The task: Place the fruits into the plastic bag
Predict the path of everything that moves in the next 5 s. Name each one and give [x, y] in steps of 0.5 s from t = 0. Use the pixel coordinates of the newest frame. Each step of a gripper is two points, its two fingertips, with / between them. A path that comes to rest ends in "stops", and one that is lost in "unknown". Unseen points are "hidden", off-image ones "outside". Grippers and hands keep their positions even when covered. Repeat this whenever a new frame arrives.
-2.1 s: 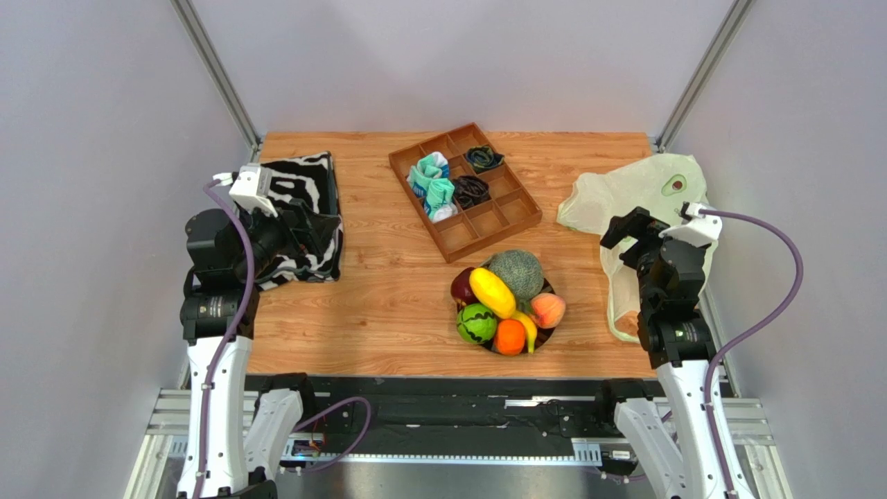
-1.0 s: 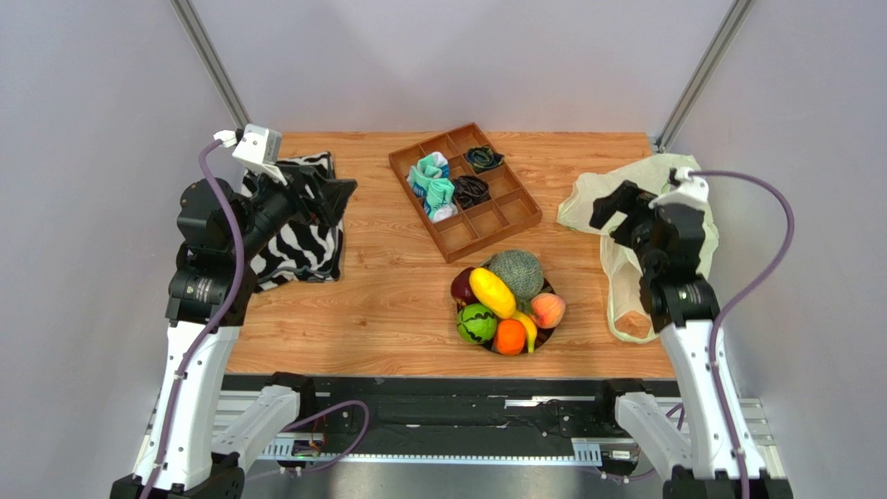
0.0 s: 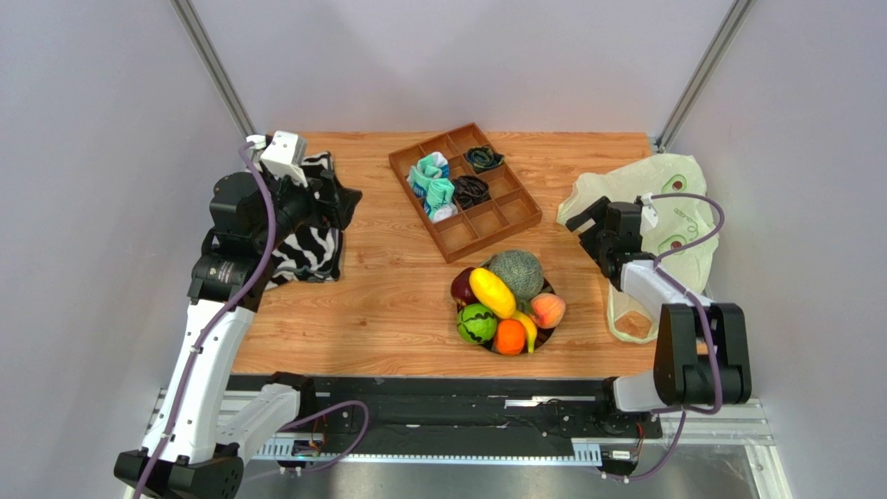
pale green avocado-print plastic bag: [649, 229] [651, 226] [654, 222] [648, 212] [636, 200] [631, 201] [643, 205] [613, 229] [600, 231] [589, 234] [592, 232]
robot's left gripper: [322, 182]/[359, 191] [324, 182]/[361, 191] [326, 183]/[362, 192] [333, 181]/[368, 193] [413, 204]/[437, 230] [492, 194]/[512, 228] [495, 191]/[516, 224] [492, 179]/[520, 209] [461, 201]/[491, 198] [481, 215]/[507, 206] [511, 195]/[511, 195]
robot's right gripper: [570, 220]/[591, 245] [575, 216]/[590, 239] [585, 202]/[594, 214] [593, 196]/[593, 196] [599, 176]/[599, 176] [596, 180]/[596, 180] [625, 145]/[625, 145] [606, 157]/[606, 157] [602, 168]/[602, 168] [596, 178]/[596, 178] [612, 180]/[612, 180]

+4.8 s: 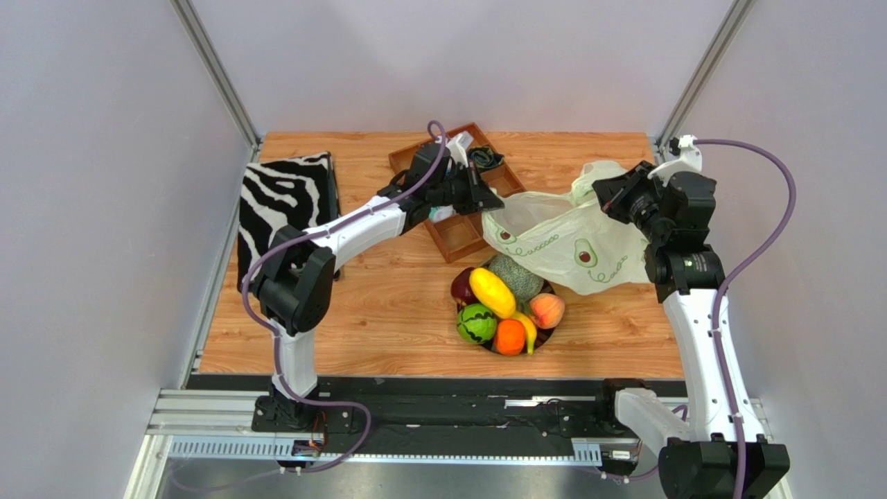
pale green avocado-print plastic bag: [589, 236] [599, 224] [598, 226] [596, 231] [598, 233] [580, 245] [573, 244] [576, 236] [580, 231] stops
robot's left gripper: [504, 205]/[504, 205] [538, 180]/[538, 180] [532, 213]/[532, 213] [533, 219]/[533, 219] [533, 215]/[533, 215] [510, 205]/[510, 205] [495, 212]/[495, 212] [507, 211]/[507, 211] [506, 216]/[506, 216] stops
robot's right gripper: [598, 182]/[598, 182] [638, 179]/[643, 182] [631, 205]/[662, 225] [582, 191]/[608, 200] [547, 194]/[574, 203] [590, 227]/[622, 241] [591, 223]/[622, 238] [560, 219]/[590, 215] [493, 287]/[519, 270] [484, 289]/[509, 273] [478, 292]/[505, 273]

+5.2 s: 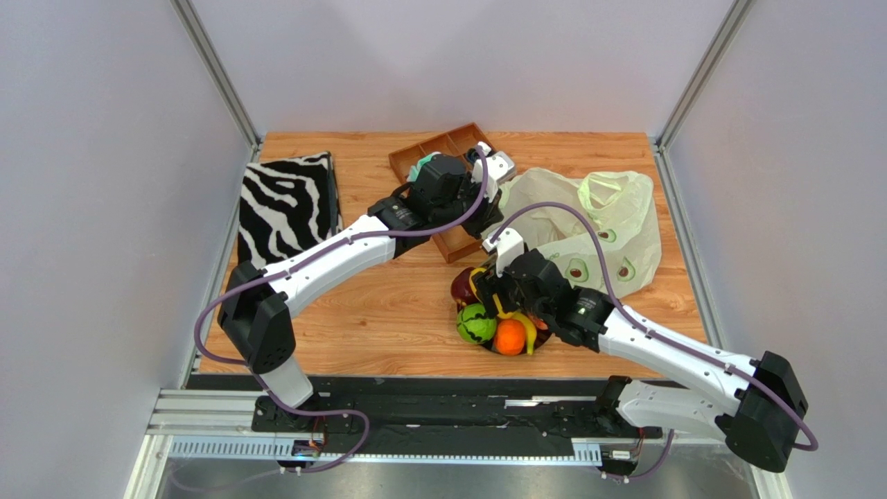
yellow mango: [492, 292] [492, 292] [494, 291] [495, 290] [499, 283] [558, 235] [542, 210] [553, 217] [571, 225] hidden hidden
robot's right gripper: [478, 293]/[504, 274] [479, 298]/[505, 279] [481, 297]/[502, 281] [483, 296]/[503, 281] [488, 291]/[507, 275] [545, 241]/[571, 231] [531, 210]/[555, 202] [534, 208]/[558, 203] [596, 225]/[619, 229] [620, 228]/[644, 236] [604, 225]/[640, 237]

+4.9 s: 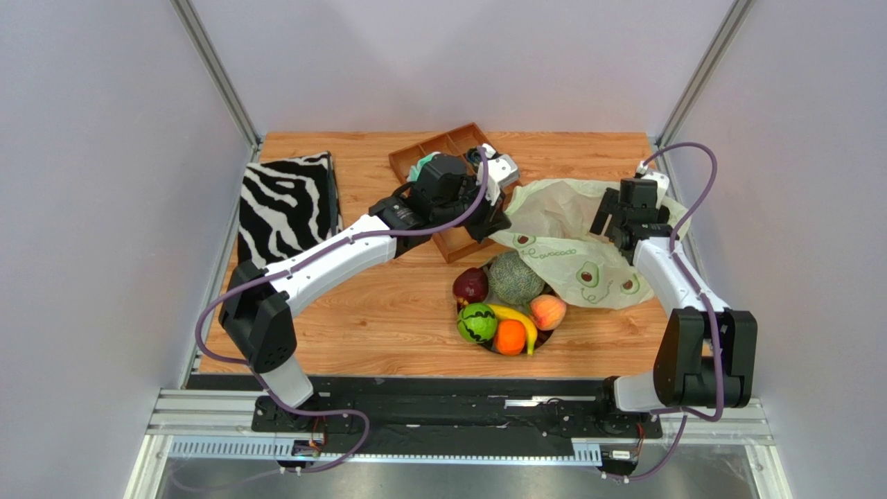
robot's right gripper: [605, 226]/[641, 238] [592, 207]/[625, 219] [544, 217]/[573, 214] [505, 289]/[532, 282] [505, 324]/[532, 320] [501, 332]/[529, 330] [499, 334]/[526, 331] [499, 333]/[522, 332] [500, 331]/[522, 330] [512, 330]/[529, 329] [512, 326]/[535, 325]

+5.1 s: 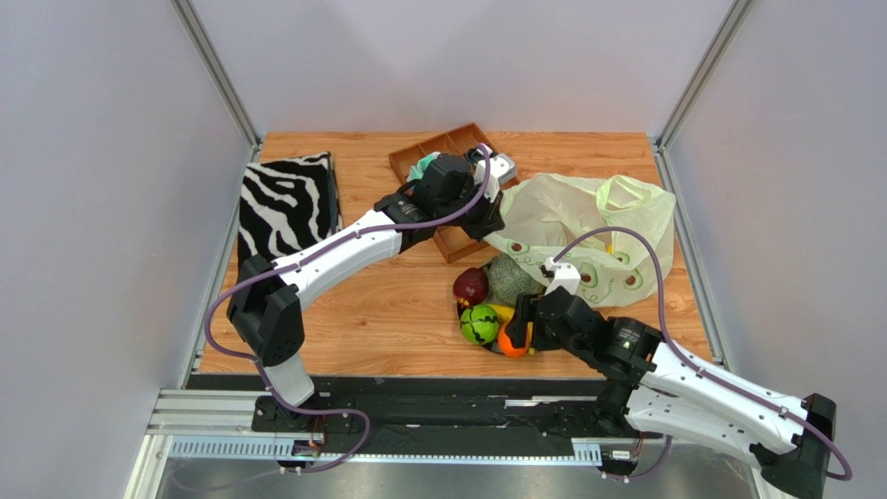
orange: [514, 338] [517, 338] [517, 339] [517, 340] hidden hidden [540, 263] [559, 210] [566, 224] [581, 234] [577, 245]
small striped watermelon: [480, 324] [481, 324] [480, 324] [481, 324] [484, 325] [492, 328] [500, 330] [501, 330] [496, 329] [505, 330] [509, 331]
robot's right gripper: [507, 330]/[536, 328] [500, 340]/[532, 336] [498, 342]/[532, 338] [499, 340]/[527, 337] [503, 337]/[526, 335] [514, 330]/[536, 327] [530, 260]/[553, 259] [541, 210]/[563, 214] [552, 222]/[574, 226] [581, 228]/[603, 232] [575, 228]/[608, 234]

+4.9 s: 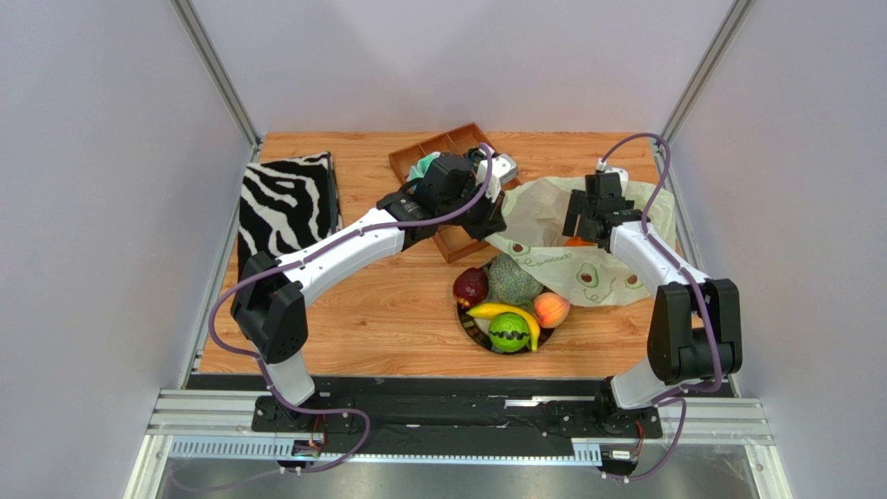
robot's right gripper: [576, 229]/[609, 236] [570, 227]/[602, 233] [565, 210]/[597, 217] [540, 223]/[566, 224] [507, 257]/[533, 249] [507, 291]/[537, 286] [540, 305]/[577, 307] [533, 308]/[571, 310] stops

